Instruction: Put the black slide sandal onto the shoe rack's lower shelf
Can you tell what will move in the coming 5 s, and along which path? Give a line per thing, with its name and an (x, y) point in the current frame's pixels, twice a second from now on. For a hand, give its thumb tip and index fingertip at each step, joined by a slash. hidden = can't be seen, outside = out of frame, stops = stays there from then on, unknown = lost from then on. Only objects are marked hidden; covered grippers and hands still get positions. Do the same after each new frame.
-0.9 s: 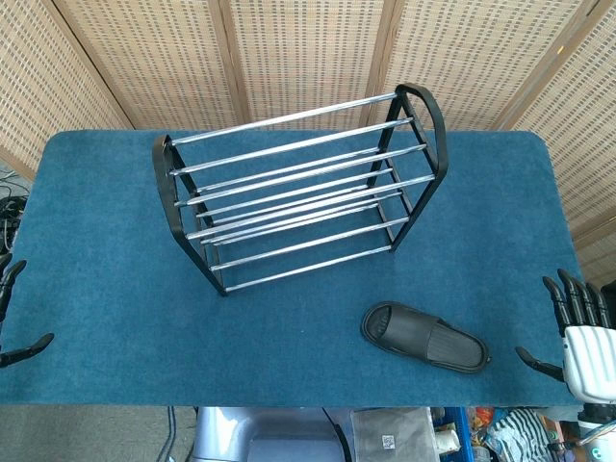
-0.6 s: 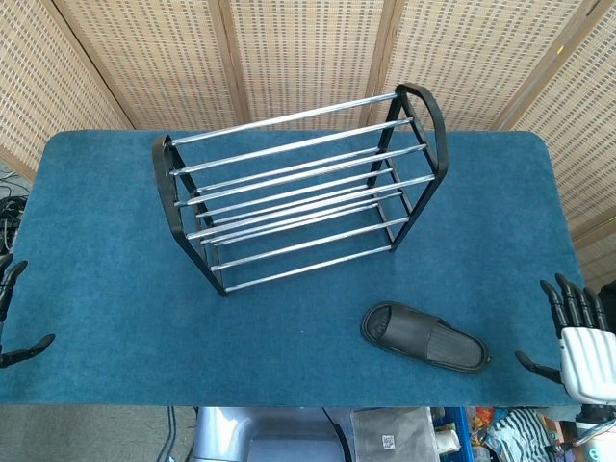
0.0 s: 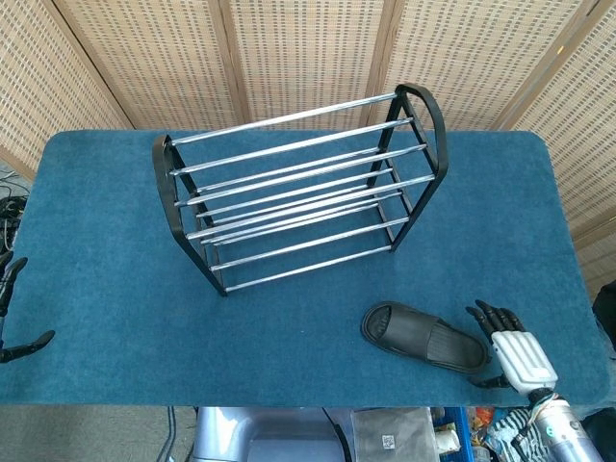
black slide sandal: (424, 337) (424, 337) (424, 337) (420, 333) (398, 307) (382, 286) (361, 270) (343, 256) (340, 244) (338, 234) (334, 228)
left robot hand: (54, 331)/(26, 258) (57, 331)/(31, 258) (56, 330)/(29, 257) (55, 330)/(28, 257) (52, 329)/(23, 256) (51, 328)/(22, 255) (48, 327)/(18, 254) (44, 326)/(12, 252) (44, 325)/(11, 251) stops
right robot hand: (473, 382)/(467, 308) (450, 375)/(449, 311) (441, 368)/(443, 310) (436, 363)/(435, 318) (414, 338)/(417, 290) (400, 320)/(404, 271) (374, 304)/(384, 257) (356, 291)/(372, 249) (350, 281)/(369, 241) (343, 270)/(367, 234) (337, 263)/(364, 230)

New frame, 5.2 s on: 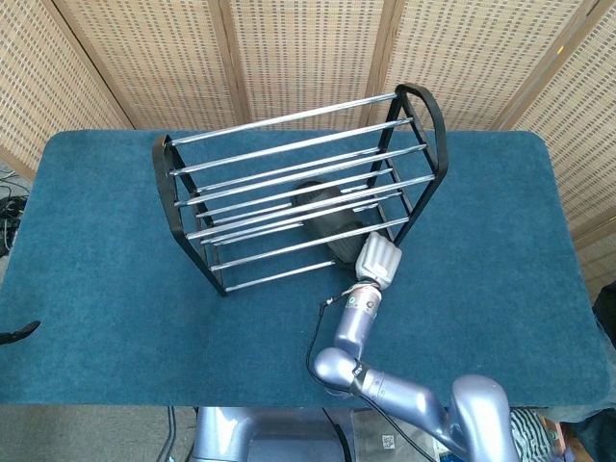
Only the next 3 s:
black slide sandal: (332, 227) (321, 221) (313, 222) (310, 227) stops
right robot hand: (335, 262)/(362, 229) (328, 258)/(354, 221) (322, 259)/(350, 214) (320, 260)/(353, 209) (324, 263)/(359, 207) (341, 277)/(373, 219) (371, 303)/(388, 239)

